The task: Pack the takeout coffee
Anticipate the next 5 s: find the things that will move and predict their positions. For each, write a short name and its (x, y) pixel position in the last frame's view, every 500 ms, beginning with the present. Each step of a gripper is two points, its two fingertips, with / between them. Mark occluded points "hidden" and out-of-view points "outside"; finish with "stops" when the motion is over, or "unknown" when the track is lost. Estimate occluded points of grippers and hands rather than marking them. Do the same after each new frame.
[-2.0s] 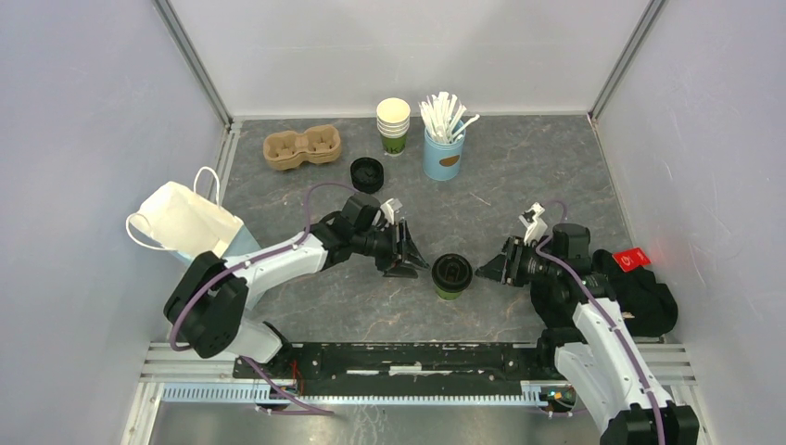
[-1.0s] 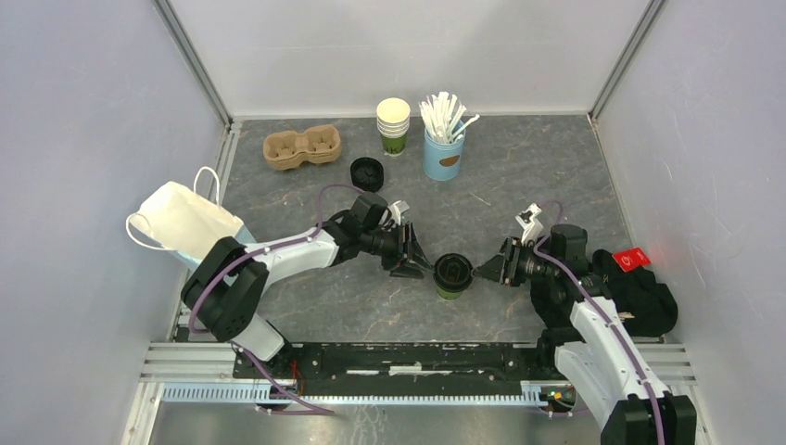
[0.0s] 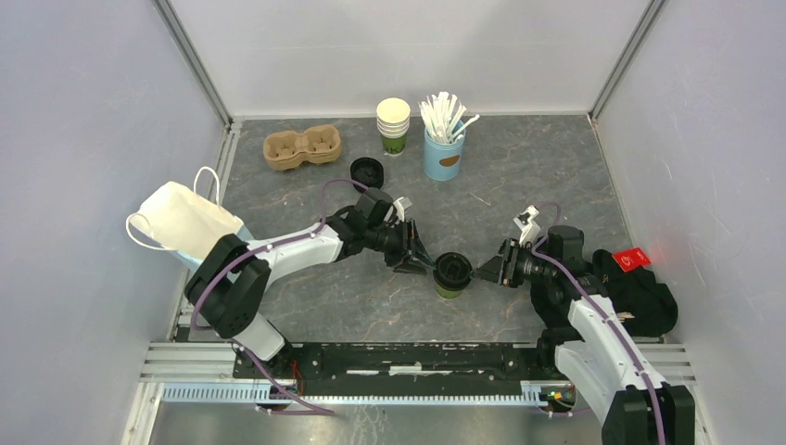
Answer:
green coffee cup with black lid: (452, 275) (452, 275) (452, 275) (450, 275) (449, 278) (448, 279) (446, 281) (445, 289) (445, 291) (445, 292) (438, 289)
robot's left gripper: (427, 271)/(435, 267) (426, 272)/(433, 269) (427, 277)/(433, 274) (424, 272)/(433, 270) (404, 279)/(419, 277) (419, 260)/(440, 257) (439, 262)/(451, 260) (431, 273)/(440, 272) (424, 273)/(443, 270) (435, 271)/(452, 268) (428, 275)/(441, 273)
robot's right gripper: (470, 274)/(475, 275) (470, 274)/(476, 276) (469, 276)/(474, 277) (469, 273)/(475, 273) (472, 274)/(479, 274) (467, 283)/(478, 281) (462, 291)/(468, 291) (460, 277)/(465, 276) (467, 271)/(482, 266) (457, 303)/(471, 300) (451, 296)/(459, 295)

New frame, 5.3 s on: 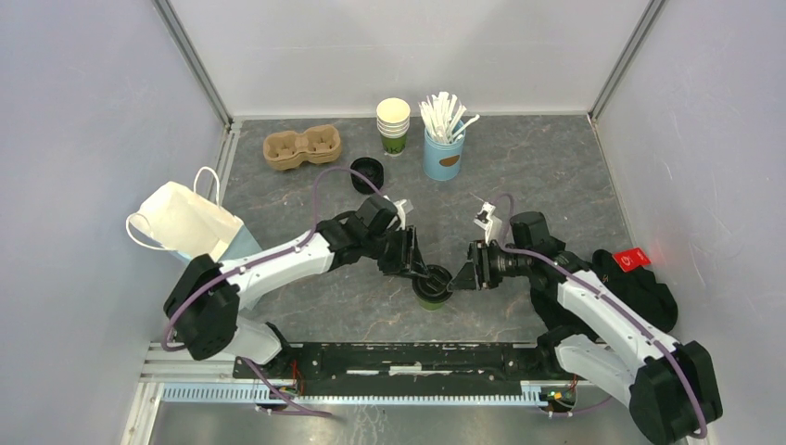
robot's left gripper: (416, 276)/(428, 275) (404, 276)/(424, 272) (403, 272)/(420, 266) (406, 277)/(417, 273) (407, 276)/(418, 272) (393, 277)/(416, 269) (398, 280)/(410, 276) (399, 282)/(411, 278) (399, 282)/(410, 278) (402, 282)/(411, 278) (405, 285)/(411, 283)

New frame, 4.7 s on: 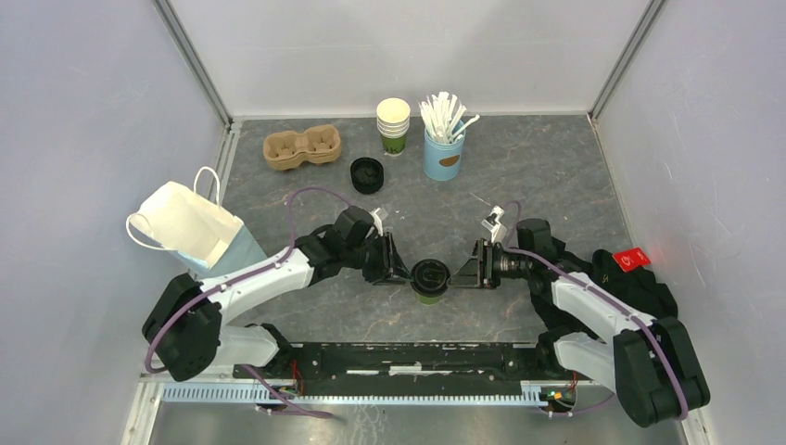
green coffee cup with black lid: (430, 282) (435, 279) (436, 278) (435, 279) (435, 280) (435, 280) (456, 275) (483, 267) (508, 261) stops
robot's left gripper: (405, 281)/(411, 279) (410, 282)/(416, 280) (407, 276)/(418, 274) (405, 269)/(420, 267) (369, 228)/(392, 224) (358, 197)/(385, 195) (358, 172)/(386, 173) (358, 158)/(388, 161) (361, 151)/(392, 154) (325, 146)/(357, 140) (311, 137)/(335, 128)
robot's right gripper: (447, 283)/(455, 285) (452, 285)/(459, 289) (453, 281)/(462, 282) (454, 268)/(473, 262) (428, 277)/(450, 253) (424, 284)/(442, 260) (448, 264)/(471, 249) (495, 252)/(526, 246) (492, 227)/(530, 218) (448, 219)/(479, 207) (452, 225)/(481, 205)

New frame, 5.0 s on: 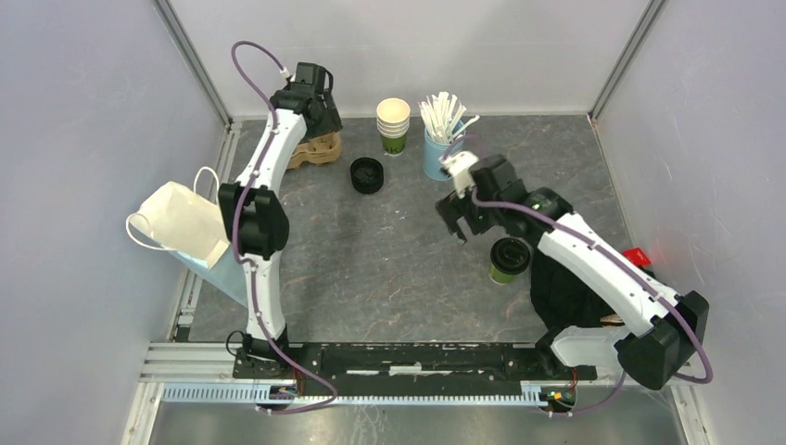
brown cardboard cup carrier: (302, 146) (302, 146) (302, 146) (302, 146) (302, 146) (302, 145) (309, 143) (330, 142) (350, 140) (365, 143) (371, 149)
robot's left gripper: (309, 139)/(333, 130) (291, 147)/(313, 139) (291, 146)/(308, 143) (293, 145)/(308, 142) (293, 145)/(308, 141) (295, 145)/(307, 143) (295, 142)/(306, 139) (288, 110)/(301, 106) (332, 121)/(345, 119) (361, 153)/(373, 151) (361, 151)/(374, 148)
robot's right gripper: (449, 230)/(478, 208) (450, 247)/(475, 219) (448, 247)/(473, 219) (448, 247)/(472, 219) (448, 248)/(472, 219) (447, 248)/(472, 219) (447, 248)/(471, 219) (442, 238)/(467, 210) (428, 154)/(454, 146) (402, 138)/(408, 141) (399, 144)/(403, 147)

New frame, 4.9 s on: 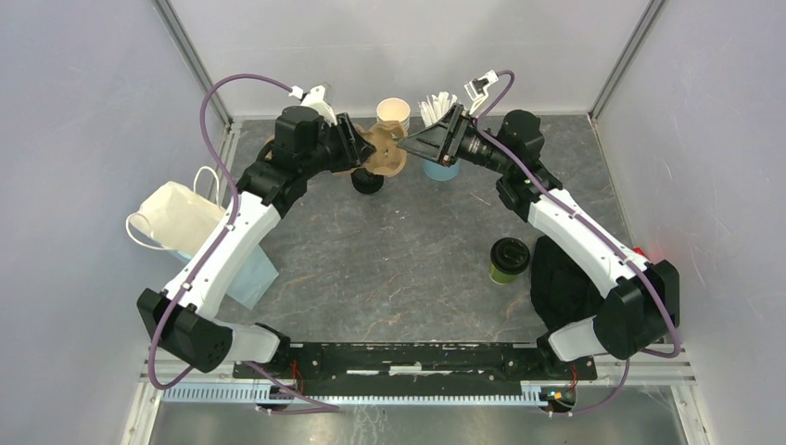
brown cardboard cup carrier: (371, 149) (371, 148) (371, 147) (391, 156) (411, 166) (417, 173) (413, 177) (415, 178) (444, 155) (470, 132) (475, 125)
light blue paper bag: (210, 243) (210, 243) (210, 243) (210, 243) (210, 243) (210, 243) (212, 242) (250, 234) (305, 223) (348, 223) (390, 233)
robot's left gripper: (361, 151)/(373, 148) (362, 150)/(374, 147) (361, 149)/(373, 147) (347, 156)/(372, 151) (262, 175)/(295, 159) (208, 192)/(242, 167) (204, 183)/(220, 172) (273, 163)/(273, 163) (360, 194)/(360, 194) (393, 207)/(393, 207) (431, 194)/(431, 194)
robot's right gripper: (399, 144)/(403, 147) (399, 146)/(403, 148) (400, 148)/(402, 149) (409, 153)/(409, 153) (451, 163)/(451, 163) (436, 182)/(436, 182) (443, 179)/(443, 179) (445, 179)/(445, 179) (458, 167)/(458, 167) (499, 143)/(499, 143) (501, 139)/(501, 139)

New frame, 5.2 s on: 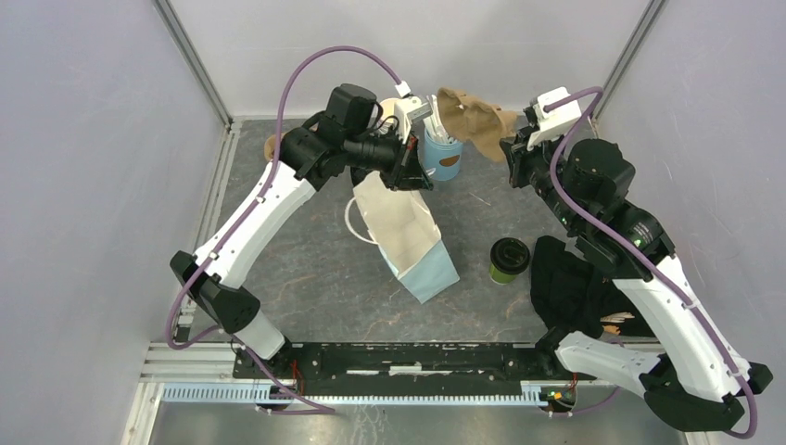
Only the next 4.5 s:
brown cardboard cup carrier: (476, 123) (479, 120) (480, 120) (482, 121) (484, 121) (482, 130) (471, 167) (467, 205) (449, 221) (437, 224)
light blue paper bag: (404, 236) (417, 241) (419, 237) (421, 233) (420, 232) (417, 232) (417, 220) (422, 206) stops
robot's left gripper: (433, 186)/(433, 186) (419, 173)/(438, 184) (366, 169)/(392, 163) (389, 207)/(392, 206) (410, 198)/(410, 198) (414, 200)/(414, 200) (417, 183)/(417, 183) (412, 186)/(412, 186) (420, 176)/(420, 176) (426, 188)/(426, 188)
robot's right gripper: (503, 138)/(503, 138) (506, 137)/(506, 137) (505, 139)/(505, 139) (507, 140)/(507, 140) (510, 139)/(510, 139) (515, 140)/(515, 140) (512, 178)/(512, 178) (500, 211)/(500, 211) (479, 219)/(479, 219) (460, 215)/(460, 215)

